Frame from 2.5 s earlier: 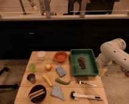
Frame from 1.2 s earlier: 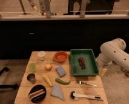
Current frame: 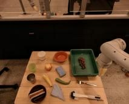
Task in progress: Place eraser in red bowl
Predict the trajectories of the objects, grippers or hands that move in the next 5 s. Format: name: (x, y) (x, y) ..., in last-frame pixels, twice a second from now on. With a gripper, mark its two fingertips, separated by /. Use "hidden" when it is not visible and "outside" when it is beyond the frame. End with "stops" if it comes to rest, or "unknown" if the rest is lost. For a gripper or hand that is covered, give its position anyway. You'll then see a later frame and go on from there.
robot's right gripper: (100, 76)/(96, 61) (100, 76)/(96, 61) (98, 81)/(92, 65) (92, 86)/(84, 69) (87, 88)/(79, 71) (87, 88)/(79, 71) (82, 90)/(73, 73) (68, 91)/(57, 76) (58, 99)/(49, 81) (54, 102)/(46, 84) (54, 102)/(46, 84)

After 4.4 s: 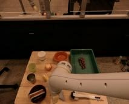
robot's right gripper: (54, 102)/(46, 84) (54, 102)/(46, 84) (47, 103)/(39, 86) outside/(30, 88) outside/(29, 90) outside/(27, 92) outside/(26, 92) outside/(25, 92) outside/(26, 94) (31, 101)/(29, 97) (30, 99)/(30, 98)

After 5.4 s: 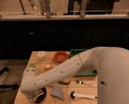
striped eraser: (37, 94) (36, 93) (35, 89) (35, 86) (35, 84) (35, 81) (36, 78) (40, 69) (46, 63) (48, 60) (49, 57)
robot's right gripper: (30, 98)/(29, 97) (28, 98)/(28, 97) (27, 95)/(27, 94) (27, 91)/(26, 90) (29, 83)/(29, 82) (29, 83)/(29, 82) (29, 82)/(29, 81) (34, 71)/(33, 71) (41, 64)/(40, 63) (43, 59)/(43, 59) (44, 59)/(44, 58)

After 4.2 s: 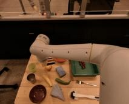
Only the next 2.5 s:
striped eraser: (48, 61) (49, 59) (49, 57) (50, 54) (51, 53) (53, 52)
robot's right gripper: (42, 62)/(42, 62) (44, 58)/(44, 58) (44, 59)/(44, 58) (45, 55)/(45, 54) (47, 53)/(47, 52) (48, 51)/(48, 51)

